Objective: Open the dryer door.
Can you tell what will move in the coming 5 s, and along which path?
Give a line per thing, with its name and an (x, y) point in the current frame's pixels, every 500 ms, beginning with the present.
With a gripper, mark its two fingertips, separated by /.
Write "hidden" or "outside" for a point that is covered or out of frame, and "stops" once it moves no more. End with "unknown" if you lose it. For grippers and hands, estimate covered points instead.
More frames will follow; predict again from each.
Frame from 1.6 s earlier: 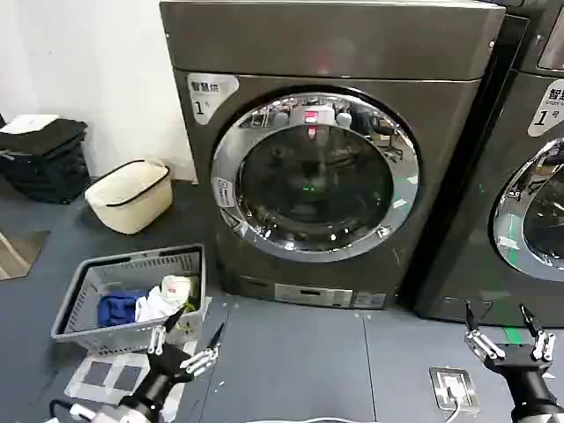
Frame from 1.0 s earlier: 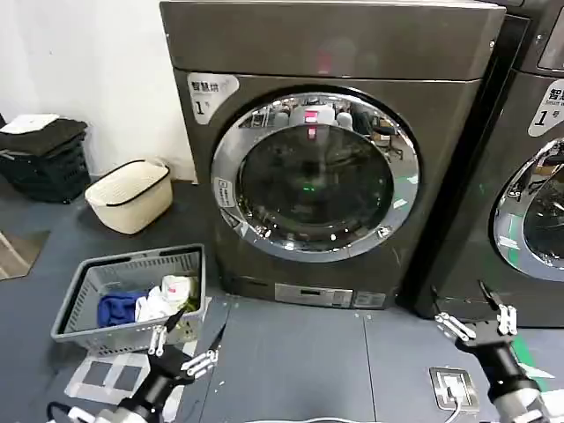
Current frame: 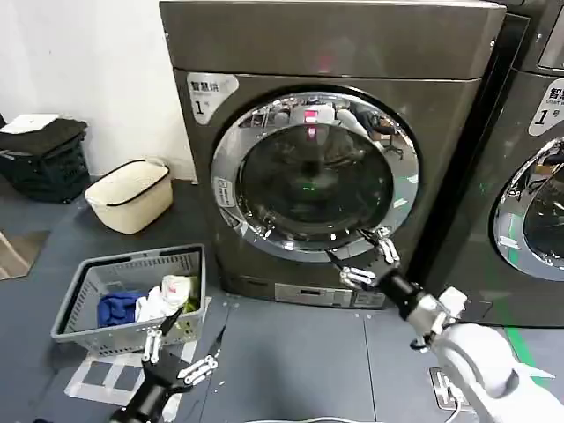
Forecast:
right gripper: (325, 250)/(358, 229) (302, 240)/(331, 214) (280, 231)/(306, 201) (262, 225)/(287, 196) (248, 220)/(273, 193) (238, 216)/(264, 187) (227, 210)/(254, 184) (219, 209)/(247, 183) (212, 208)/(239, 185) (206, 212)/(233, 186) (201, 224)/(228, 194)

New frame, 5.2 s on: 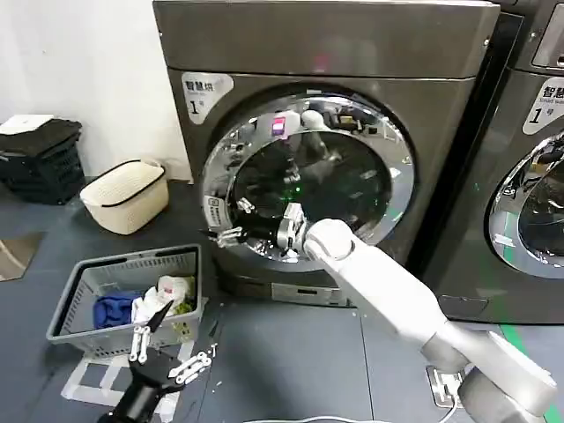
round chrome and glass dryer door: (308, 185) (307, 193) (308, 207) (317, 224) (332, 238) (341, 248) (343, 249) (343, 249) (355, 257) (382, 270) (426, 282)
left gripper: (174, 300)/(218, 320) (172, 299)/(216, 318) (167, 294)/(211, 315) (167, 293)/(212, 313) (174, 269)/(214, 290) (189, 249)/(223, 272) (225, 241)/(250, 277) (271, 243)/(283, 293) (305, 241)/(318, 292) (336, 239)/(351, 290) (370, 234)/(387, 284)
right gripper: (199, 231)/(226, 199) (206, 258)/(226, 220) (233, 297)/(231, 247) (265, 330)/(253, 265) (290, 361)/(281, 284) (318, 373)/(310, 297) (359, 361)/(349, 299) (412, 364)/(410, 304) (494, 369)/(500, 311) outside outside

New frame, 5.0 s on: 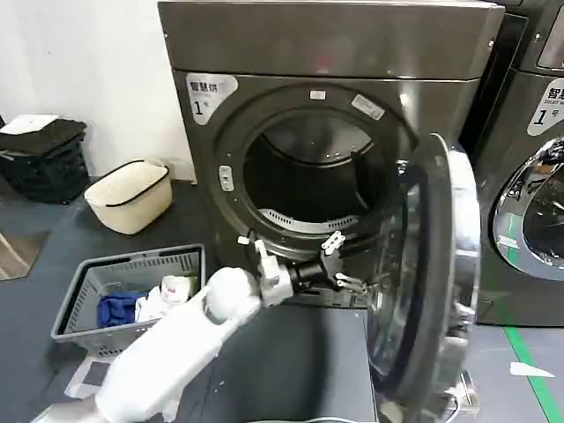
round chrome and glass dryer door: (426, 282) (490, 283) (520, 269) (523, 250) stops
left gripper: (370, 234)/(387, 284) (416, 237)/(430, 287) (454, 232)/(479, 271) (466, 221)/(493, 258) (443, 230)/(472, 267) (408, 238)/(436, 273) (321, 244)/(341, 271) (235, 250)/(247, 270) (184, 251)/(193, 263) (187, 246)/(199, 249) (170, 245)/(180, 248)

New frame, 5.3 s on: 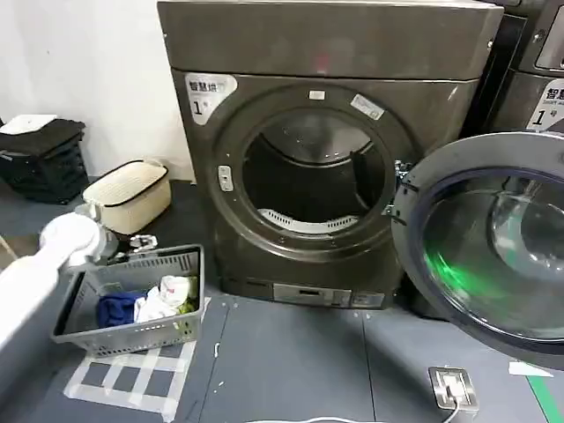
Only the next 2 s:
left gripper: (160, 245)/(169, 247) (137, 264)/(146, 257) (135, 270)/(145, 262) stops

